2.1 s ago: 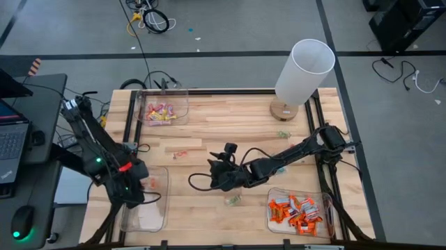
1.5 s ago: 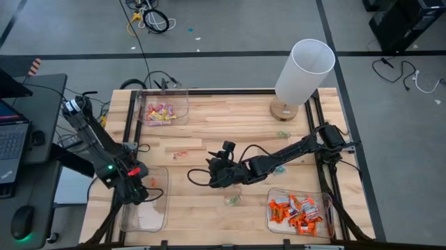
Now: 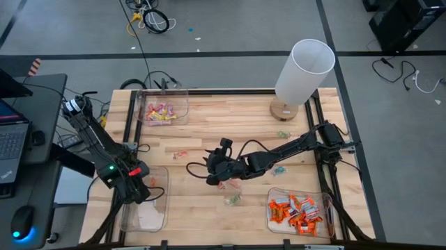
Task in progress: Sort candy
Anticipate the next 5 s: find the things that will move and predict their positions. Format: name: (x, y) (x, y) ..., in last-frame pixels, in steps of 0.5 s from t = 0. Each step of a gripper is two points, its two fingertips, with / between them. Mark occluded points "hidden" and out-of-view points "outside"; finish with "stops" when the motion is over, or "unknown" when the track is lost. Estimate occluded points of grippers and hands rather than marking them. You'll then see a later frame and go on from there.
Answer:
orange wrapped candy: (180, 154) (180, 154) (180, 154) (180, 154) (180, 154) (180, 154) (180, 154) (180, 154) (183, 151) (187, 145) (191, 139)
robot's left gripper: (138, 184)/(142, 189) (135, 187)/(139, 194) (148, 186)/(150, 194) (163, 174)/(163, 183) (165, 168)/(166, 177) (165, 167)/(166, 176) (165, 166)/(167, 176) (165, 166)/(167, 176) (166, 166)/(167, 175) (167, 168)/(168, 177) (168, 158)/(171, 166)
robot's right gripper: (204, 157)/(206, 151) (201, 160)/(203, 154) (192, 159)/(194, 153) (188, 157)/(189, 152) (185, 151)/(186, 146) (181, 154)/(182, 149) (178, 157)/(180, 152) (185, 157)/(188, 151) (186, 156)/(187, 154) (186, 153)/(186, 153) (199, 137)/(199, 137)

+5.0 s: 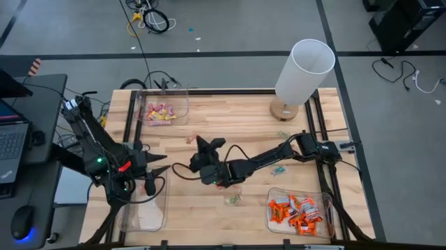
orange wrapped candy: (191, 139) (190, 135) (213, 130) (214, 149) (205, 147) (200, 145) (197, 143) (196, 140) (196, 139) (195, 149) (188, 173)
robot's left gripper: (168, 157)/(171, 166) (169, 140)/(174, 148) (182, 154)/(185, 164) (194, 161)/(194, 172) (195, 149)/(198, 157) (191, 142)/(195, 150) (191, 141)/(195, 149) (192, 140)/(194, 145) (193, 143)/(193, 143) (192, 147)/(192, 147) (182, 173)/(182, 173)
robot's right gripper: (198, 138)/(198, 138) (197, 133)/(197, 133) (226, 124)/(226, 124) (218, 148)/(218, 148) (209, 143)/(209, 143) (205, 141)/(205, 141) (202, 140)/(202, 140) (202, 137)/(202, 137) (201, 138)/(202, 138) (212, 139)/(215, 136) (219, 138)/(224, 136)

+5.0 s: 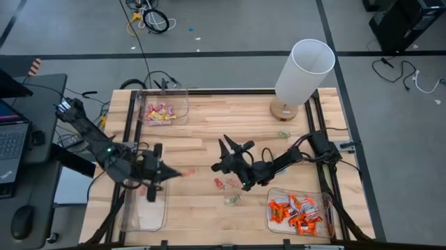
orange wrapped candy: (188, 173) (162, 185) (141, 193) hidden hidden hidden hidden hidden hidden hidden hidden
robot's left gripper: (182, 173)/(182, 173) (157, 186)/(157, 186) (138, 192)/(138, 192) (136, 198)/(136, 198) (140, 194)/(140, 194) (141, 191)/(141, 191) (142, 200)/(142, 200) (142, 199)/(142, 201) (141, 197)/(141, 201) (141, 200)/(141, 205) (136, 202)/(137, 207)
robot's right gripper: (219, 138)/(224, 136) (212, 141)/(215, 137) (209, 145)/(211, 141) (196, 154)/(197, 153) (188, 152)/(188, 152) (204, 150)/(204, 150) (216, 151)/(216, 151) stops

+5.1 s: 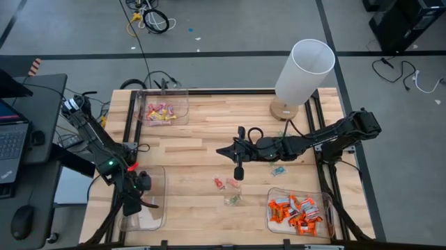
red wrapped candy: (219, 183) (219, 183) (219, 183) (219, 183) (219, 183) (218, 184) (217, 184) (217, 182) (214, 170) (208, 167) (204, 168)
robot's left gripper: (136, 202)/(137, 207) (131, 200)/(133, 204) (142, 207)/(143, 212) (155, 212)/(153, 218) (171, 195)/(170, 202) (177, 189)/(175, 196) (179, 181)/(178, 188) (180, 176)/(179, 183) (180, 174)/(180, 181) (184, 174)/(184, 181) (193, 163)/(195, 172)
robot's right gripper: (217, 152)/(217, 152) (217, 153)/(217, 153) (214, 167)/(214, 167) (216, 174)/(217, 169) (220, 181)/(222, 174) (218, 184)/(220, 177) (215, 186)/(216, 182) (218, 180)/(218, 179) (214, 168)/(214, 168) (206, 167)/(206, 167) (205, 164)/(205, 164)

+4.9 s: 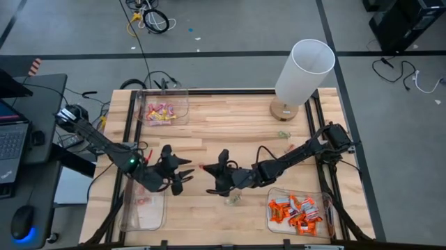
red wrapped candy: (203, 167) (209, 173) (209, 173) (209, 173) (209, 173) (209, 173) (209, 173) (207, 174) stops
robot's left gripper: (192, 162)/(194, 170) (195, 156)/(198, 164) (195, 158)/(198, 166) (194, 156)/(197, 164) (193, 165)/(195, 173) (192, 171)/(194, 179) (192, 170)/(194, 178) (193, 171)/(195, 180) stops
robot's right gripper: (204, 167)/(204, 167) (204, 163)/(204, 163) (212, 164)/(212, 164) (214, 171)/(216, 164) (215, 178)/(217, 170) (212, 179)/(215, 171) (212, 177)/(215, 170) (212, 175)/(212, 174) (207, 169)/(207, 169) (210, 179)/(210, 175) (210, 178)/(212, 169)

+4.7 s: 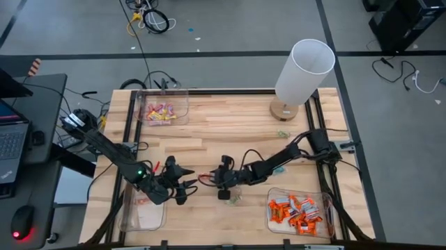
red wrapped candy: (204, 177) (204, 173) (204, 178) (204, 170) (207, 167) (213, 168) (211, 171) (204, 165) (200, 161) (198, 158) (196, 160)
robot's left gripper: (195, 172)/(197, 180) (195, 172)/(197, 180) (195, 173)/(197, 180) (195, 176)/(198, 184) (202, 176)/(205, 184) (205, 175)/(207, 183) (194, 173)/(192, 182) (190, 163)/(189, 171) (192, 159)/(191, 167) (193, 156)/(193, 161) (190, 160)/(190, 160)
robot's right gripper: (210, 180)/(211, 173) (210, 177)/(211, 171) (210, 175)/(210, 175) (212, 166)/(212, 166) (215, 163)/(215, 163) (221, 165)/(221, 165) (219, 172)/(219, 172) (211, 162)/(211, 162) (207, 155)/(207, 155) (206, 154)/(206, 154) (211, 146)/(212, 145)

